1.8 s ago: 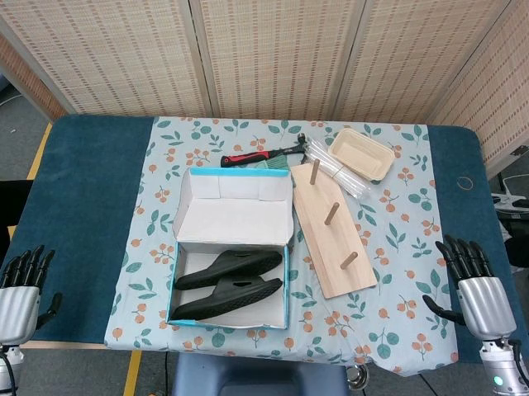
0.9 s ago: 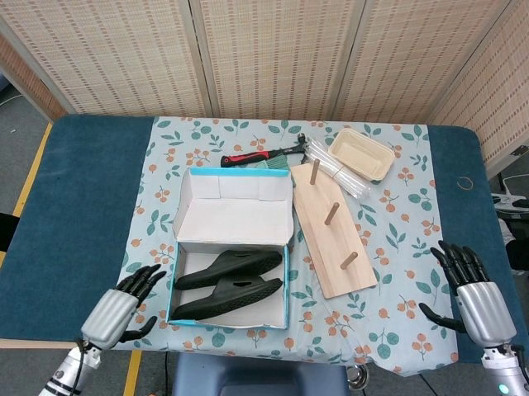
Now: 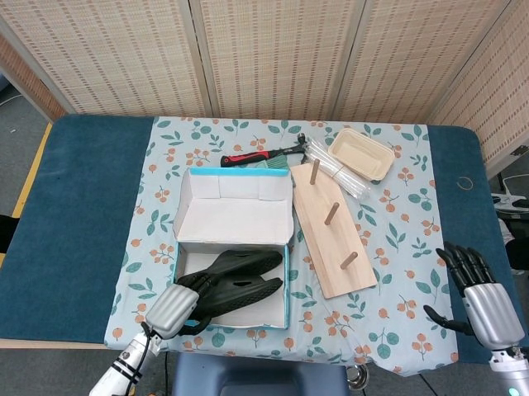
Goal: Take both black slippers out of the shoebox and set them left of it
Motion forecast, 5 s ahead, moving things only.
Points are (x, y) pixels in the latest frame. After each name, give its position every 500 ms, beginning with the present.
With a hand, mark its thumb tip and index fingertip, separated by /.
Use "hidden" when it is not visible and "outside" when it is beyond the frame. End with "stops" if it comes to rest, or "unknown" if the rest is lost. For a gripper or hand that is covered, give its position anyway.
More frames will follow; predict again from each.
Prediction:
black slipper: (228, 300) (236, 298) (236, 298) (235, 299) (236, 296) (231, 276) (187, 234) (93, 192) (78, 204) (97, 224) (119, 240)
left robot hand: (209, 318)/(218, 279) (218, 317)/(226, 283) (213, 318)/(228, 281) (213, 318)/(228, 283) (211, 314)/(228, 280) (204, 301)/(222, 269) (163, 267)/(173, 230) (82, 229)/(79, 193) (77, 235)/(71, 203) (97, 254)/(91, 222) (111, 277)/(103, 233)

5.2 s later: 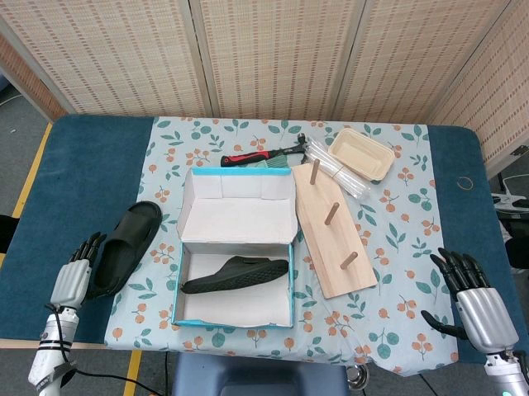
black slipper: (126, 247) (126, 247) (126, 247) (126, 247) (126, 247) (126, 247) (126, 247) (126, 247) (126, 247) (126, 247) (138, 252)
black slipper: (236, 275) (236, 275) (236, 275) (235, 275) (232, 275) (233, 269) (183, 242) (87, 200) (66, 187) (98, 207) (120, 213)
left robot hand: (114, 286)/(105, 236) (106, 312)/(97, 262) (142, 317)/(144, 268) (189, 306)/(199, 262) (202, 301)/(210, 267) (206, 293)/(213, 265) (159, 271)/(159, 245) (71, 238)/(58, 215) (51, 219)/(40, 196) (89, 235)/(79, 202) (106, 264)/(97, 217)
right robot hand: (422, 312)/(431, 256) (425, 312)/(435, 255) (423, 313)/(432, 257) (423, 314)/(432, 257) (425, 312)/(435, 256) (425, 312)/(435, 255) (423, 314)/(432, 257) (418, 318)/(426, 261) (418, 318)/(425, 262) (417, 321)/(422, 264) (418, 323)/(423, 265)

